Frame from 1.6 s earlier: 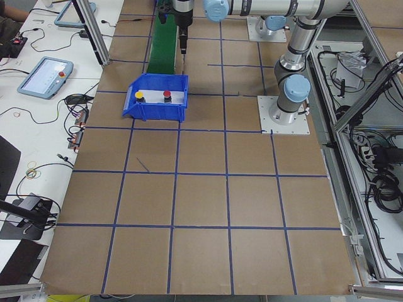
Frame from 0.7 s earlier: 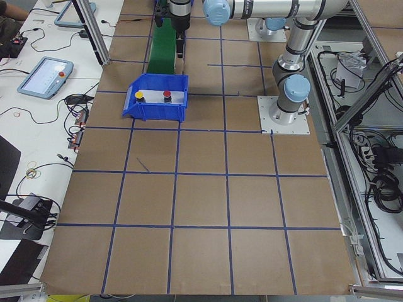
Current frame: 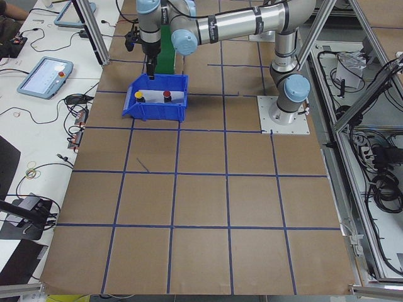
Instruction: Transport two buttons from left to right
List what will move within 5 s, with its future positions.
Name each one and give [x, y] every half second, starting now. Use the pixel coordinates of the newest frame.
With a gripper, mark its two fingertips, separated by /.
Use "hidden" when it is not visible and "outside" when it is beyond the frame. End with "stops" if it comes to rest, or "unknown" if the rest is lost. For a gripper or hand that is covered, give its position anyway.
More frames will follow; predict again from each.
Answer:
red push button: [167, 97] [167, 97] [167, 97] [167, 97] [167, 97] [167, 97] [165, 96] [163, 87] [161, 71] [159, 54] [160, 56]
robot's left gripper: [152, 80]/[155, 66] [149, 92]/[150, 78] [159, 96]/[160, 82] [167, 102]/[167, 89] [170, 105]/[170, 92] [170, 104]/[170, 94] [168, 101]/[168, 96] [164, 88]/[164, 83] [164, 66]/[164, 61] [161, 55]/[161, 51] [162, 60]/[161, 56]

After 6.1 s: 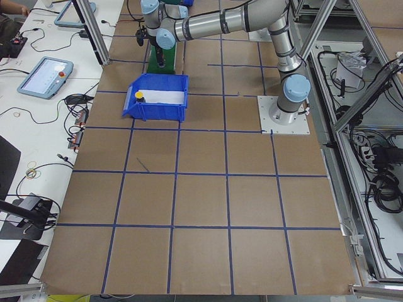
red push button: [161, 61] [162, 59] [162, 57] [162, 55] [162, 54] [162, 52] [162, 50] [162, 49] [162, 47] hidden hidden
robot's left gripper: [161, 65]/[161, 54] [160, 59]/[160, 47] [156, 59]/[157, 47] [152, 69]/[155, 56] [154, 78]/[157, 65] [162, 66]/[165, 53] [172, 59]/[174, 46] [173, 59]/[175, 46] [173, 59]/[175, 46] [170, 59]/[172, 46] [145, 75]/[149, 62]

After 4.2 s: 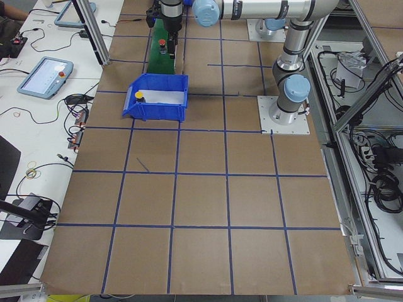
red push button: [162, 47] hidden hidden hidden [164, 39] [164, 38] [164, 37] [164, 35] [164, 34] [164, 33] hidden
yellow push button: [140, 98] [140, 98] [140, 98] [140, 98] [140, 98] [140, 98] [140, 98] [139, 97] [138, 96] [139, 91] [147, 71]
robot's left gripper: [173, 59]/[175, 46] [158, 64]/[162, 51] [137, 84]/[143, 71] [132, 92]/[137, 79] [130, 96]/[135, 84] [129, 100]/[133, 87] [134, 102]/[137, 90] [137, 103]/[140, 90] [138, 101]/[140, 94] [136, 94]/[137, 88] [144, 74]/[146, 68]
robot's right gripper: outside outside outside outside outside outside outside outside outside outside [171, 1]/outside

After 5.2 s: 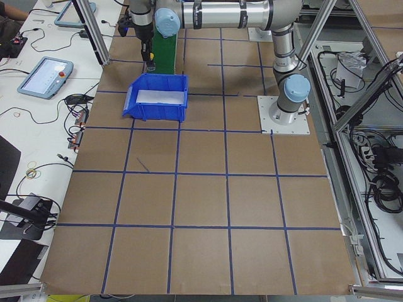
yellow push button: [150, 62] [154, 61] [158, 61] [161, 60] [161, 61] [160, 61] [160, 61] [160, 59] [160, 58] [161, 56] [161, 54]
robot's left gripper: [150, 64]/[150, 59] [152, 54]/[152, 49] [159, 62]/[159, 57] [161, 63]/[161, 58] [160, 62]/[160, 58] [159, 63]/[158, 58] [157, 63]/[157, 51] [154, 54]/[154, 42] [161, 51]/[162, 39] [167, 48]/[168, 36] [168, 48]/[169, 35]
robot's right gripper: [175, 1]/outside [180, 0]/outside [179, 0]/outside [179, 2]/[166, 0] [179, 5]/[166, 4] [177, 6]/[164, 5] stops

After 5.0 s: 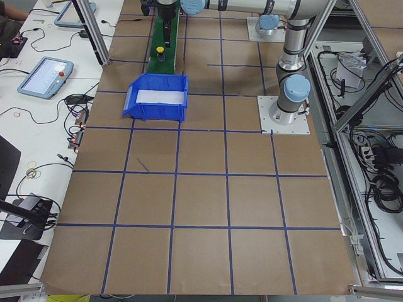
yellow push button: [161, 54] [161, 53] [161, 51] [161, 50] [162, 48] [162, 46] [162, 45] [162, 43] [162, 42] stops
robot's right gripper: [174, 5]/[162, 4] [175, 4]/[162, 4] [174, 5]/[161, 5] [174, 7]/[161, 6] [174, 9]/[161, 8] [174, 10]/[162, 9] [170, 11]/[165, 10] [168, 7]/[163, 6] outside outside outside

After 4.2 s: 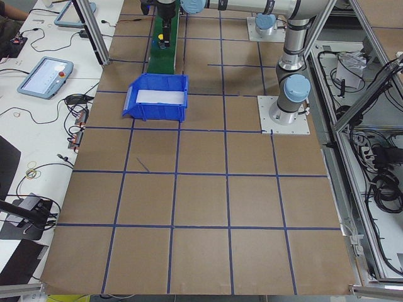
yellow push button: [162, 41] [162, 39] [162, 38] [162, 36] [163, 35] [163, 33] [163, 32] [163, 31] [163, 29] stops
robot's right gripper: outside outside outside outside outside outside outside outside outside [180, 4]/[167, 3] [179, 5]/[166, 4]

